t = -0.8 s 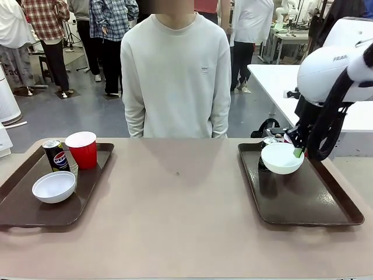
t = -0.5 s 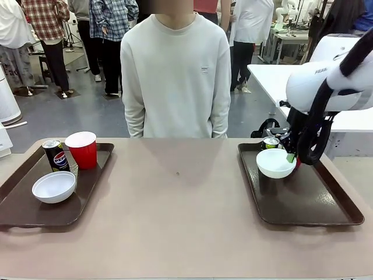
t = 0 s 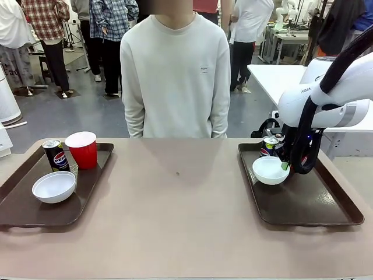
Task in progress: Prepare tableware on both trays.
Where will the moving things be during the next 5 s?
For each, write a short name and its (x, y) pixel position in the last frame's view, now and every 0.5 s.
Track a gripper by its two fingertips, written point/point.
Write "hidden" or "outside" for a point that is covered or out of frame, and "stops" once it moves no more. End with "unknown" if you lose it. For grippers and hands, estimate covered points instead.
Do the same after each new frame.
robot's right gripper: (285, 169)/(284, 169) (290, 168)/(279, 169) (298, 163)/(274, 164) (313, 162)/(287, 163) (322, 164)/(293, 164) (321, 169)/(293, 170) (342, 163)/(329, 152) (363, 145)/(355, 118) (366, 154)/(351, 128) outside/(366, 133) (355, 151)/(352, 130)

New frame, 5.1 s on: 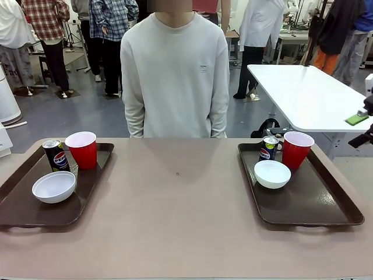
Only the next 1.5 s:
robot's right gripper: (352, 147)/(349, 126) (349, 137)/(342, 117) (344, 138)/(337, 118) (340, 150)/(332, 130)

